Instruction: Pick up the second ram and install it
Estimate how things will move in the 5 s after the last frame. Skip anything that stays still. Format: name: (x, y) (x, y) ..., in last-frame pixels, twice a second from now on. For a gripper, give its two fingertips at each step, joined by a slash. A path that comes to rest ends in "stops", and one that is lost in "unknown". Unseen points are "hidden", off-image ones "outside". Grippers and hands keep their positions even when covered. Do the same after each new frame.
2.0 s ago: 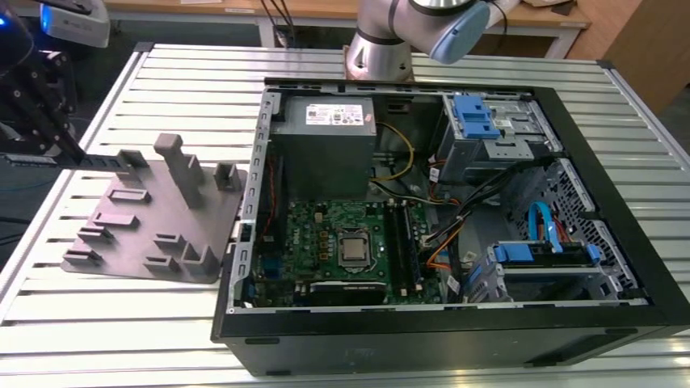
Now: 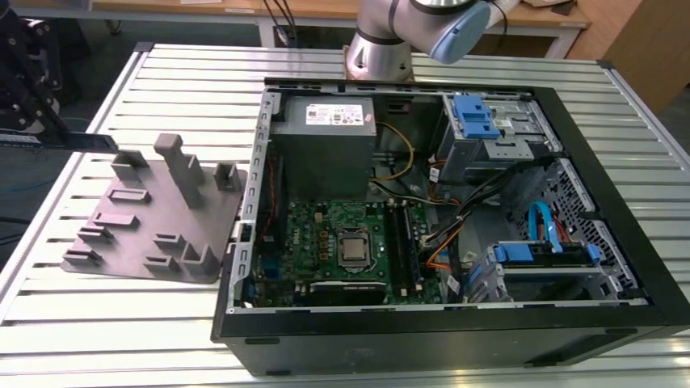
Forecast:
blue RAM stick: (46, 141) (65, 141) (85, 142) (103, 142) (120, 142) (134, 142) (147, 142) (160, 142) (172, 142) (184, 142) (196, 142)
gripper: (60, 141)/(60, 142) (77, 141)/(76, 142) (97, 142)/(97, 142) (116, 142)/(116, 142) (132, 142)/(131, 143) (146, 142)/(146, 143) (159, 142)/(159, 143) (172, 143)/(172, 143) (184, 143)/(183, 144) (196, 143)/(195, 144) (207, 143)/(207, 144)

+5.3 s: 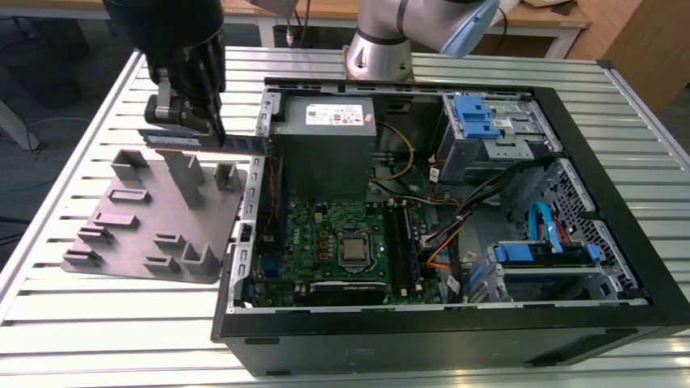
blue RAM stick: (204, 142) (217, 143) (230, 143) (243, 143) (256, 143) (269, 143) (283, 143) (293, 143) (302, 143) (313, 143) (327, 147)
gripper: (216, 143)/(215, 144) (227, 144)/(227, 144) (239, 144)/(239, 145) (254, 144)/(253, 145) (269, 144)/(268, 145) (282, 145)/(281, 145) (293, 145)/(293, 145) (303, 145)/(303, 146) (311, 145)/(311, 146) (322, 146)/(321, 147) (335, 148)/(335, 148)

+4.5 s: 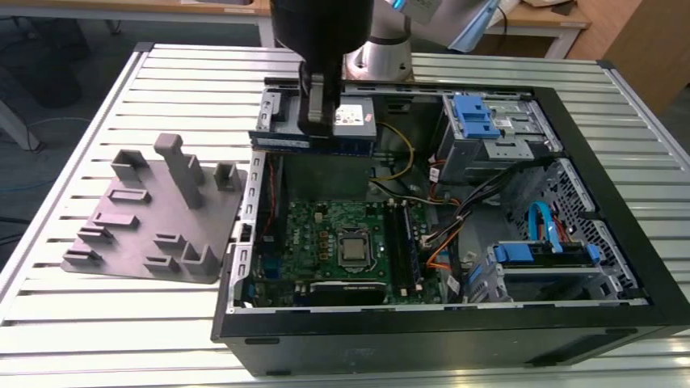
blue RAM stick: (313, 143) (327, 147) (339, 151) (352, 157) (358, 163) (362, 167) (364, 172) (365, 175) (366, 179) (368, 184) (370, 188)
gripper: (322, 146)/(321, 147) (335, 148)/(335, 148) (348, 152)/(348, 153) (360, 158)/(360, 159) (367, 164)/(367, 164) (371, 169)/(371, 170) (372, 173)/(372, 174) (374, 177)/(374, 178) (375, 181)/(375, 181) (377, 185)/(377, 186) (379, 190)/(379, 190)

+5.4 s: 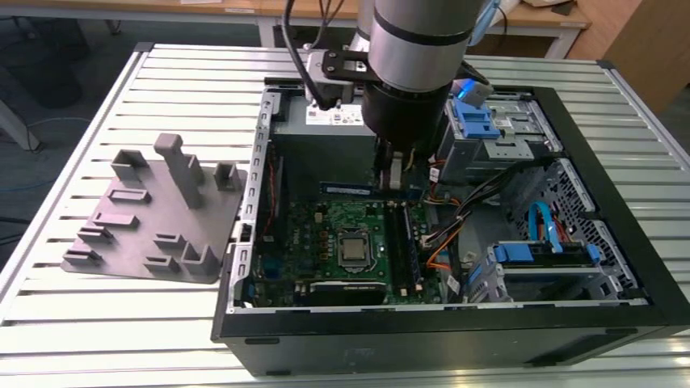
blue RAM stick: (371, 192) (372, 196) (373, 200) (375, 204) (376, 208) (376, 212) stops
gripper: (380, 193)/(380, 194) (381, 197)/(381, 198) (382, 201)/(382, 202) (383, 205)/(383, 205) (384, 208)/(384, 209) (384, 212)/(384, 213) stops

